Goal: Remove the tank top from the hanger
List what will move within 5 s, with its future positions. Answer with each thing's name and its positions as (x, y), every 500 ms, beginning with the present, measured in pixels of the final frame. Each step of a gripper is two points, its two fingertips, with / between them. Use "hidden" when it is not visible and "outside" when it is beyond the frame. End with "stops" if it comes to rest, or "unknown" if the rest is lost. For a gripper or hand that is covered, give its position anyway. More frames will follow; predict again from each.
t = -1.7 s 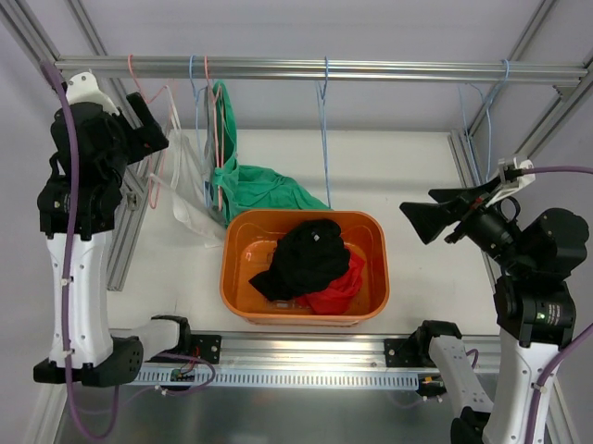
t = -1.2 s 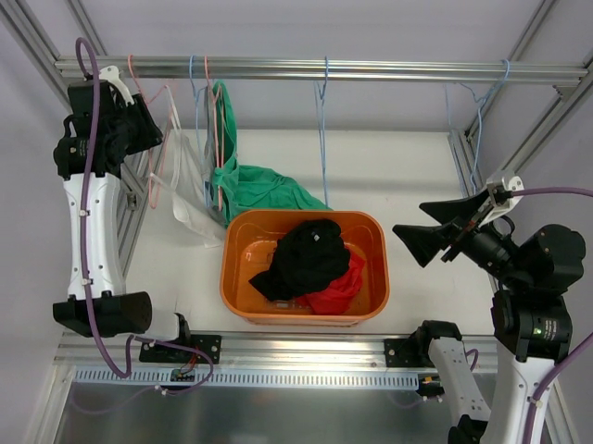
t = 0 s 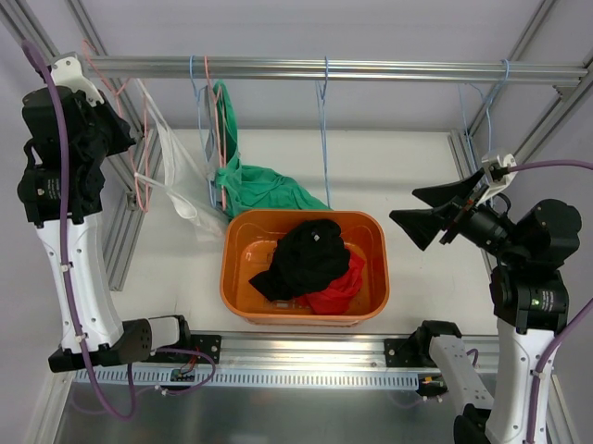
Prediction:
white tank top: (187, 188) (173, 203) (189, 256) (193, 266) (193, 268) (193, 268) (193, 268) (192, 264) (190, 258) (188, 257) (185, 259)
pink wire hanger: (132, 131) (109, 173) (140, 227) (152, 248) (156, 257) (154, 257) (154, 257) (154, 256) (153, 256) (123, 220) (124, 186)
robot's left gripper: (125, 123)/(126, 123) (102, 174)/(103, 173) (134, 238)/(135, 237) (152, 261)/(152, 261) (151, 263)/(152, 263) (148, 264)/(149, 264) (149, 264)/(149, 263) (149, 264)/(149, 264) (147, 267)/(148, 267) (119, 251)/(120, 251) (129, 149)/(130, 149)
robot's right gripper: (392, 211)/(414, 191) (382, 211)/(396, 186) (271, 220)/(274, 185) (177, 235)/(185, 213) (167, 204)/(175, 185) (168, 203)/(173, 193) (169, 196)/(170, 193) (171, 180)/(171, 180) (175, 154)/(175, 154) (179, 155)/(179, 155) (177, 188)/(177, 188)

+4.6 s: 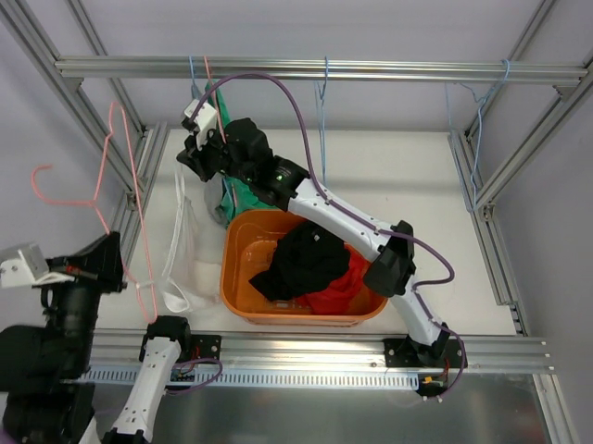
white tank top: (188, 257) (184, 260) (183, 265) (186, 273) (190, 275) (192, 271) (193, 278) (194, 281) (196, 284) (197, 288) (198, 290)
pink wire hanger: (115, 211) (126, 179) (137, 157) (149, 157) (151, 161) (160, 158) (185, 235) (190, 253) stops
robot's left gripper: (115, 229)/(115, 229) (124, 144)/(124, 144) (132, 159)/(133, 159) (143, 149)/(144, 149) (147, 165)/(147, 165) (147, 144)/(147, 144) (142, 182)/(142, 182) (115, 184)/(115, 184) (133, 170)/(174, 167) (166, 225)/(196, 209) (193, 254)/(216, 241)
robot's right gripper: (178, 157)/(178, 157) (174, 203)/(174, 203) (172, 228)/(172, 228) (190, 285)/(190, 285) (187, 250)/(187, 250) (189, 238)/(189, 238) (192, 247)/(192, 247) (193, 242)/(193, 242) (210, 288)/(210, 288) (198, 302)/(208, 277) (211, 294)/(218, 261)

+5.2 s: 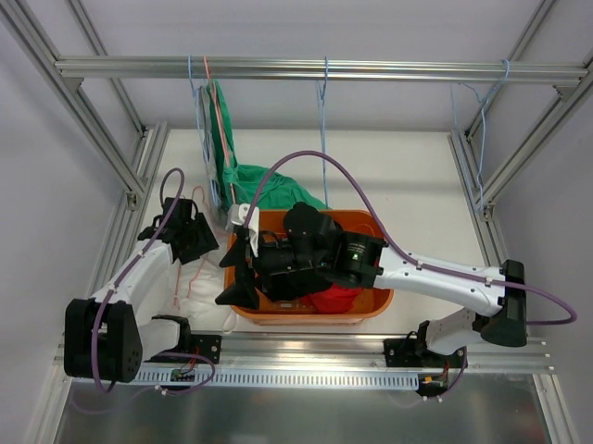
pink wire hanger: (190, 248) (190, 250) (187, 239) (193, 246) (195, 255) (193, 257) (190, 171) (167, 127) (154, 127) (150, 128) (148, 128)
robot's left gripper: (200, 255)/(216, 247) (207, 251)/(208, 250) (197, 238)/(198, 237) (223, 253)/(224, 253) (214, 262)/(215, 262) (204, 269)/(205, 269) (199, 177)/(200, 177) (174, 121)/(175, 121) (158, 121)/(158, 120) (154, 125)/(154, 124) (145, 148)/(151, 127)
robot's right gripper: (216, 301)/(220, 267) (223, 311)/(226, 276) (223, 312)/(225, 278) (223, 312)/(225, 277) (226, 311)/(227, 275) (227, 310)/(229, 274) (234, 306)/(235, 268) (252, 306)/(252, 266) (251, 309)/(251, 269) (245, 312)/(244, 274) (226, 311)/(227, 275)

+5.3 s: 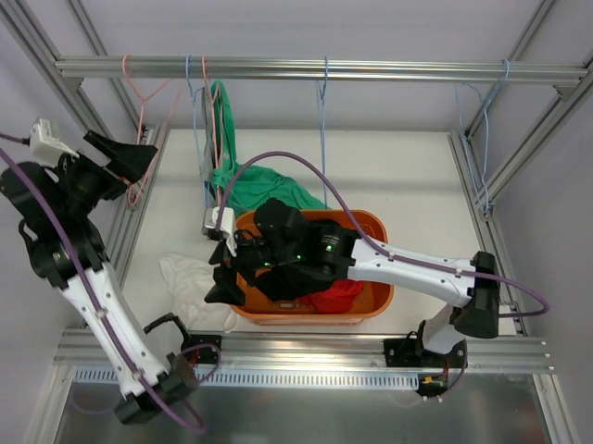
white tank top: (198, 290) (198, 291) (198, 292) (198, 292) (196, 293) (179, 290) (186, 271) (232, 250) (283, 254) (296, 265) (299, 265)
robot's left gripper: (130, 162)/(152, 145) (88, 206)/(133, 187) (80, 228)/(137, 217) (73, 233)/(132, 221) (66, 235)/(126, 223) (61, 236)/(121, 223) (72, 235)/(130, 225) (91, 228)/(149, 227) (132, 200)/(177, 204) (140, 199)/(182, 203) (151, 220)/(189, 220)
robot's right gripper: (205, 299)/(209, 264) (174, 285)/(185, 253) (182, 301)/(189, 269) (197, 305)/(198, 280) (194, 300)/(194, 300) (166, 282)/(166, 282) (167, 255)/(167, 255) (245, 220)/(245, 220) (313, 231)/(313, 231) (323, 255)/(329, 249) (350, 238)/(382, 216)

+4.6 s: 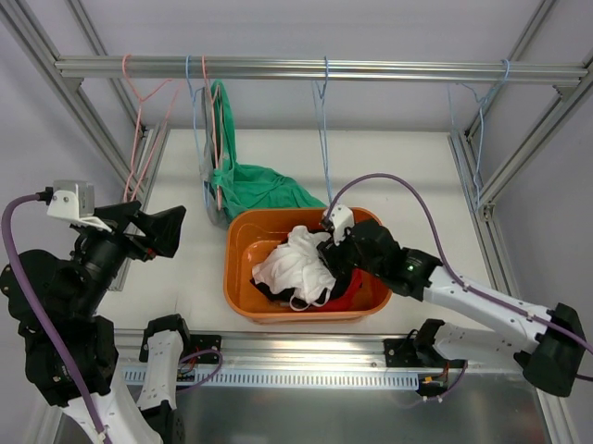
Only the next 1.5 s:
robot's left gripper: (140, 199)/(182, 203) (150, 228)/(187, 226) (141, 255)/(180, 251) (142, 251)/(181, 247)
robot's right gripper: (320, 258)/(335, 243) (363, 234)/(398, 216) (435, 243)/(479, 238) (429, 238)/(472, 235)

